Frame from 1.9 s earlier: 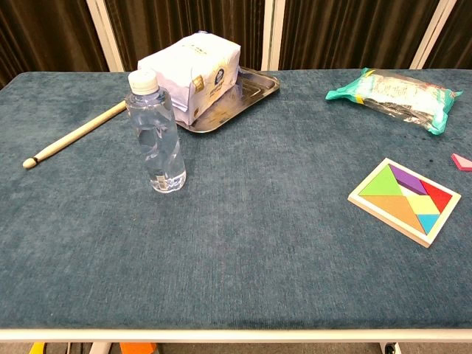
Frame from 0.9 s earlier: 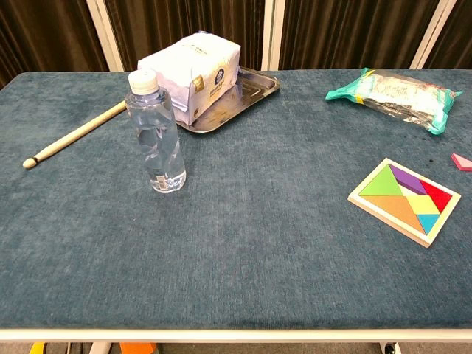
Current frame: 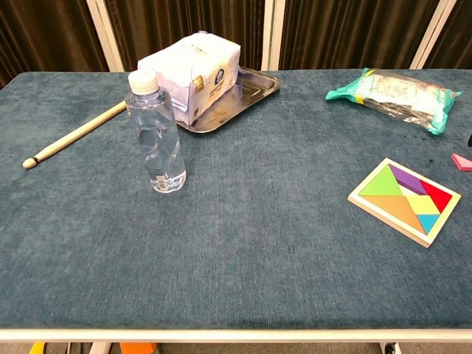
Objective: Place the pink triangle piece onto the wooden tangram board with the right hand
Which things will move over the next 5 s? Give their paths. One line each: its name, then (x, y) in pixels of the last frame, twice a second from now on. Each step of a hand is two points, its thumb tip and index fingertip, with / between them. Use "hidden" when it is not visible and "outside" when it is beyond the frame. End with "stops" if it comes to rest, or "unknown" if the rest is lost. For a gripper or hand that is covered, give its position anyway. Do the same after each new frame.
pink triangle piece: (464, 163) (464, 163) (464, 163) (464, 163) (464, 163) (464, 163) (464, 163) (449, 164) stops
right robot hand: (471, 168)/(470, 145) (471, 175)/(458, 152) (471, 174)/(450, 148) (471, 173)/(450, 145) (471, 170)/(452, 146) (471, 170)/(454, 149) (471, 173)/(452, 154) (469, 174)/(447, 155) (464, 171)/(443, 152) (460, 171)/(441, 155) (455, 171)/(442, 160)

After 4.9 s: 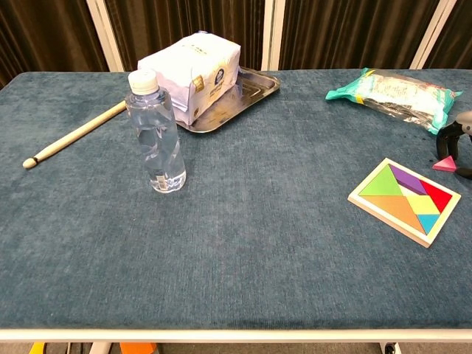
pink triangle piece: (446, 165) (446, 167) (444, 159) (447, 151) (440, 148) (448, 159) (428, 176) (411, 183) (402, 184) stops
right robot hand: (456, 171)/(442, 159) (454, 172)/(441, 161) (452, 165)/(439, 153) (454, 156)/(442, 144) (448, 153)/(435, 142) (456, 164)/(443, 153) (436, 181)/(424, 168) (418, 188)/(408, 176) (411, 190)/(396, 174) (419, 174)/(396, 145) (425, 155)/(393, 130)

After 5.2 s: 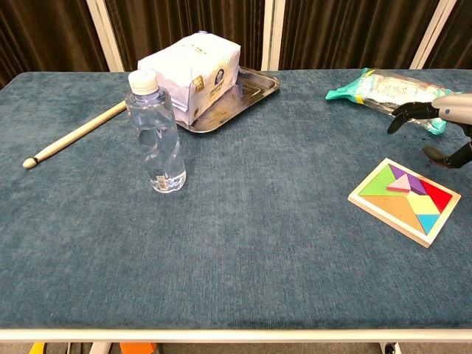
right robot hand: (424, 149)/(389, 133) (431, 144)/(397, 162) (427, 149)/(397, 172) (430, 148)/(405, 176) (428, 147)/(404, 174) (424, 150)/(397, 175) (429, 150)/(403, 176) (432, 152)/(408, 179) (433, 154)/(412, 182) (435, 156)/(416, 185) (435, 158)/(418, 188)

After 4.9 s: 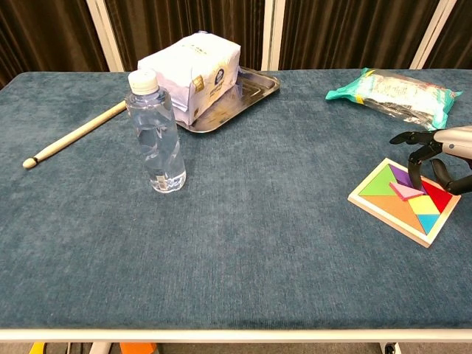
pink triangle piece: (405, 192) (405, 192) (405, 192) (405, 192) (411, 191) stops
right robot hand: (435, 159)/(417, 189) (430, 156)/(413, 188) (415, 159)/(400, 191) (411, 162)/(396, 194) (417, 163)/(401, 195) (419, 160)/(401, 191) (422, 159)/(403, 190) (432, 147)/(408, 177) (464, 155)/(453, 185) (470, 165)/(462, 198) (457, 167)/(446, 199)

